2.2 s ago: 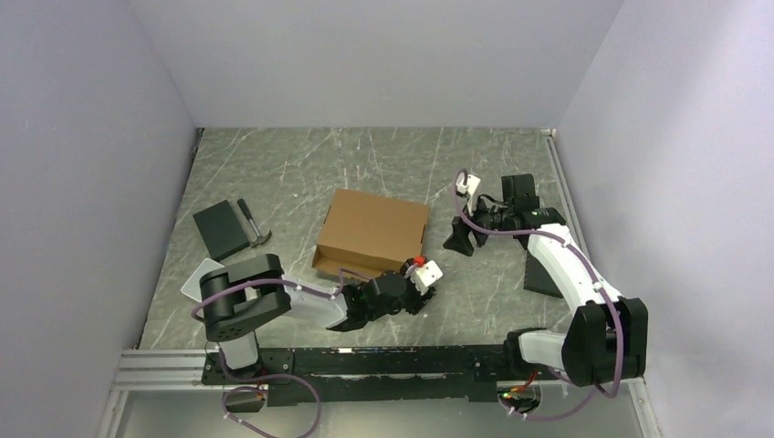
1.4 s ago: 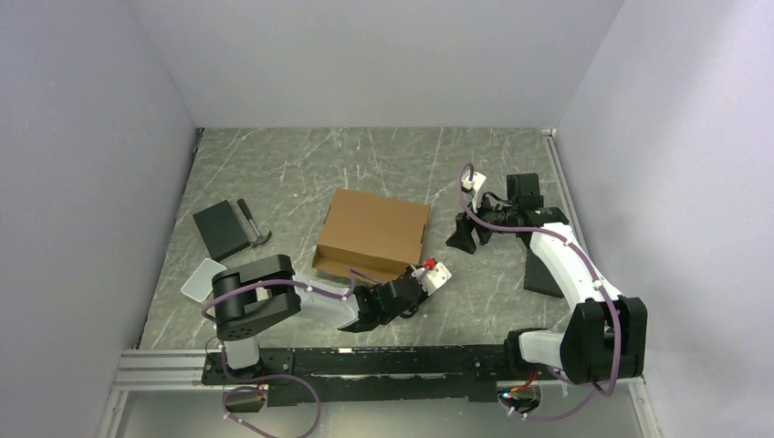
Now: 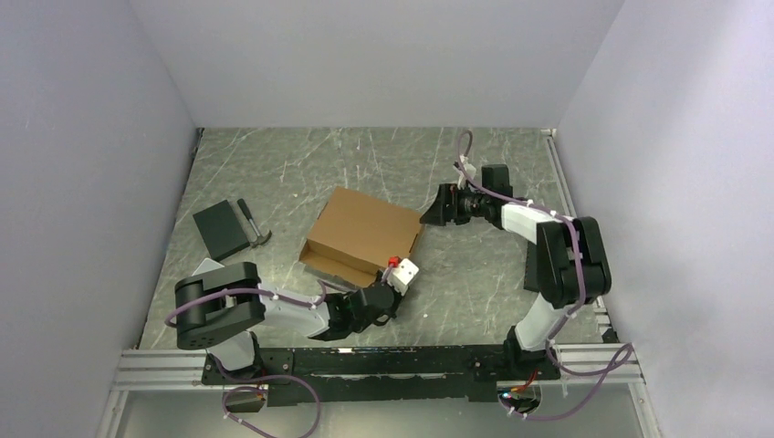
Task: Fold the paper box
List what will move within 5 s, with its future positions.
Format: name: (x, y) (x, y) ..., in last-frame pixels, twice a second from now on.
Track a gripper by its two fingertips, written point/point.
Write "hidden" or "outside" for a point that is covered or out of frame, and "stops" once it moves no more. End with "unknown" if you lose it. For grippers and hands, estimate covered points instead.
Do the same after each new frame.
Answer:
robot's left gripper: (405, 287)/(405, 287) (403, 286)/(403, 286) (399, 286)/(399, 286) (398, 287)/(398, 287) (393, 289)/(393, 289) (392, 289)/(392, 289) (393, 288)/(393, 288) (393, 288)/(393, 288) (395, 285)/(395, 285) (396, 273)/(396, 273) (394, 272)/(403, 276)

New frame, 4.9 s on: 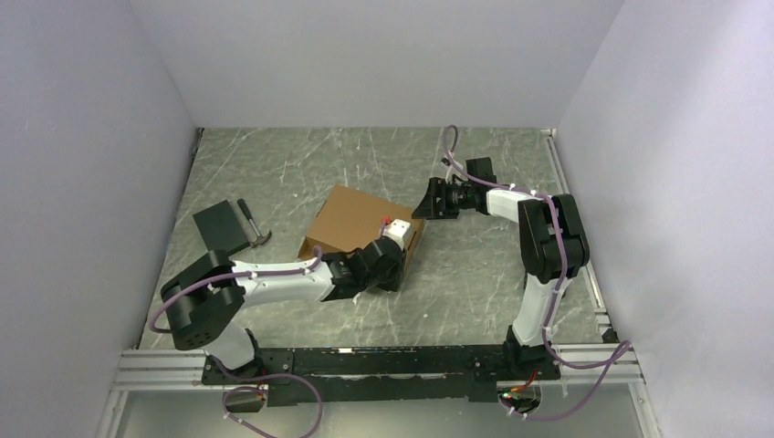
robot's left gripper: (396, 273)/(403, 276) (386, 279)/(387, 279) (333, 296)/(333, 296) (299, 272)/(299, 272) (313, 246)/(313, 246) (304, 243)/(316, 237) (287, 237)/(305, 217) (299, 216)/(312, 200) (307, 206)/(310, 201) (306, 213)/(309, 208) (318, 233)/(322, 230)
robot's right gripper: (412, 216)/(425, 217) (412, 216)/(425, 217) (412, 216)/(425, 217) (412, 216)/(425, 217) (411, 216)/(424, 217) (411, 216)/(423, 216) (410, 216)/(423, 217) (409, 217)/(422, 217) (409, 217)/(421, 218) (410, 218)/(425, 215) (425, 215)/(441, 197)

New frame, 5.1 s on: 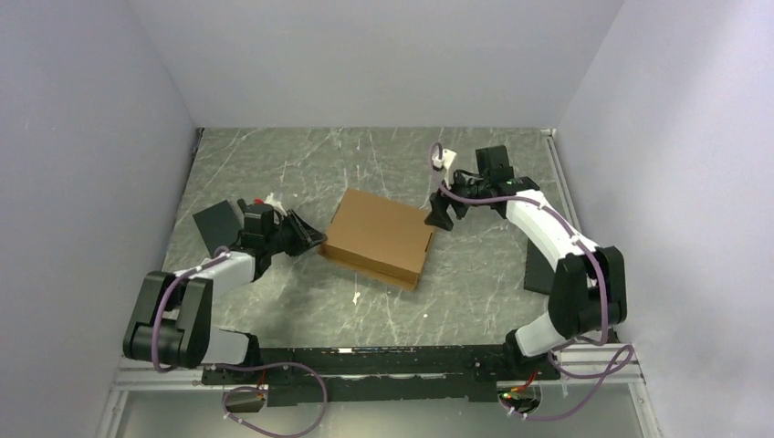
brown cardboard box: (377, 237) (380, 238) (382, 228) (382, 221) (384, 218) (382, 213) stops
robot's left gripper: (322, 239)/(325, 236) (298, 240)/(317, 228) (325, 233)/(336, 226) (328, 234)/(336, 229) (332, 237)/(340, 233) (334, 239)/(342, 234) (331, 244)/(341, 238) (338, 240)/(346, 235) (315, 202)/(337, 196) (326, 170)/(347, 169) (344, 199)/(359, 198)
robot's right gripper: (424, 222)/(436, 200) (372, 298)/(371, 294) (378, 278)/(378, 278) (374, 276)/(374, 275) (354, 270)/(354, 270) (352, 274)/(352, 274) (424, 268)/(424, 267) (418, 222)/(418, 221) (429, 227)/(440, 204) (436, 232)/(436, 232) (437, 219)/(437, 219)

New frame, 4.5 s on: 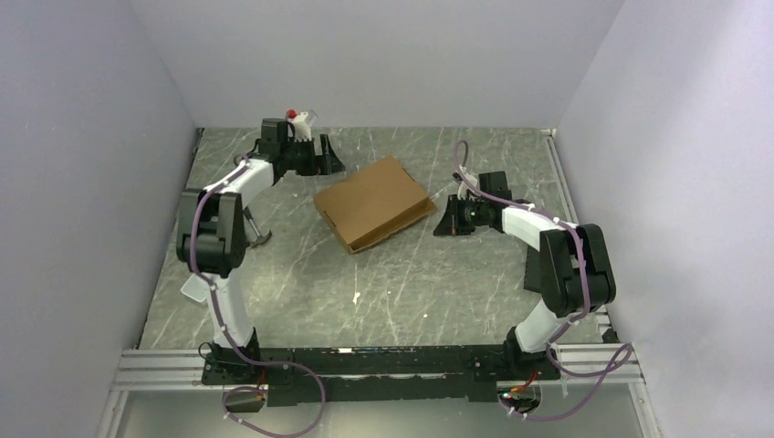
brown cardboard box: (374, 206) (377, 209) (383, 216) (387, 217) (388, 216) (390, 215) (389, 216) (392, 219) (393, 220) (397, 220) (400, 220)
robot's left gripper: (324, 169)/(345, 168) (344, 196)/(359, 195) (350, 224)/(367, 222) (350, 226)/(370, 221) (353, 220)/(371, 215) (353, 222)/(371, 216) (356, 227)/(374, 218) (355, 230)/(375, 221) (347, 232)/(368, 225) (365, 249)/(379, 244) (365, 260)/(383, 251)
robot's right gripper: (435, 232)/(435, 232) (438, 221)/(439, 221) (418, 207)/(418, 207) (450, 194)/(450, 194) (420, 187)/(420, 187) (431, 189)/(432, 188) (425, 230)/(427, 229) (436, 231)/(438, 229) (435, 250)/(437, 249) (434, 257)/(435, 257) (457, 243)/(458, 243)

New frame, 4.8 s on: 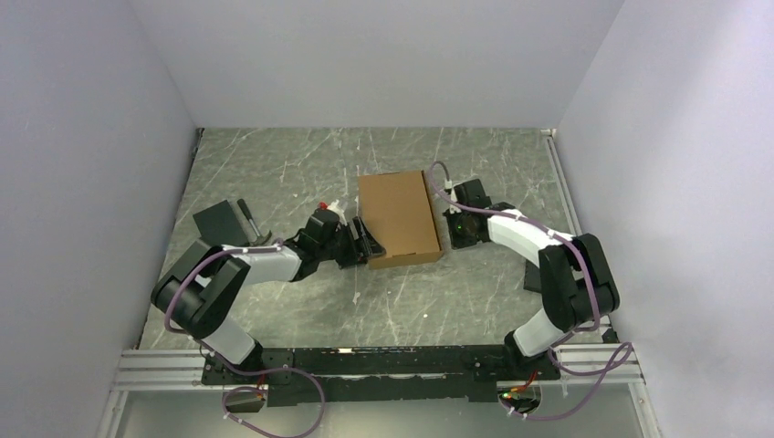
robot's left gripper: (366, 258)/(384, 250) (369, 263)/(386, 254) (371, 266)/(393, 256) (361, 239)/(382, 229) (368, 241)/(385, 232) (364, 241)/(380, 232) (354, 231)/(373, 220) (359, 221)/(375, 210) (342, 222)/(361, 214) (340, 247)/(355, 235) (355, 246)/(370, 232)
robot's right gripper: (452, 245)/(453, 245) (439, 254)/(439, 254) (453, 243)/(453, 243) (440, 216)/(440, 216) (445, 211)/(445, 211) (433, 229)/(433, 229) (441, 181)/(441, 180) (419, 187)/(420, 187) (450, 182)/(478, 170) (420, 215)/(437, 214) (421, 216)/(427, 217)

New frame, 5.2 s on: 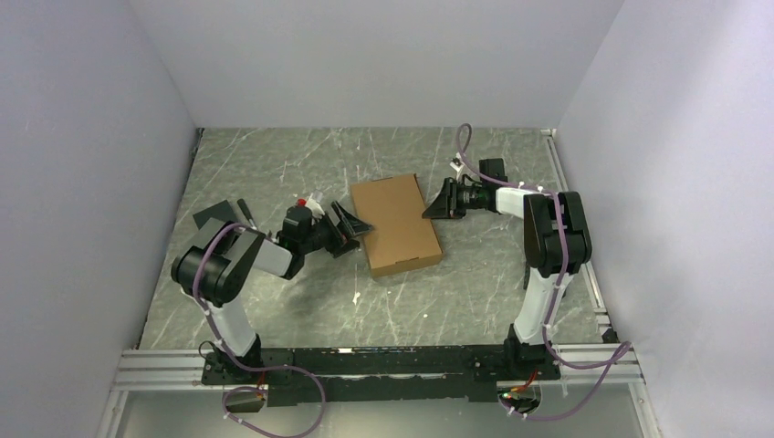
robot's left gripper: (359, 242)/(373, 228) (363, 239)/(376, 223) (358, 240)/(374, 225) (362, 244)/(376, 230) (374, 241)/(385, 227) (382, 235)/(388, 225) (370, 230)/(381, 221) (359, 228)/(374, 219) (358, 223)/(375, 216) (365, 219)/(383, 212) (384, 215)/(406, 213)
robot's right gripper: (424, 216)/(428, 217) (426, 215)/(429, 216) (431, 214)/(433, 216) (437, 214)/(439, 215) (437, 214)/(438, 216) (436, 213)/(440, 217) (436, 207)/(446, 212) (413, 223)/(422, 227) (409, 226)/(412, 228) (411, 228)/(413, 230) (428, 224)/(433, 226)

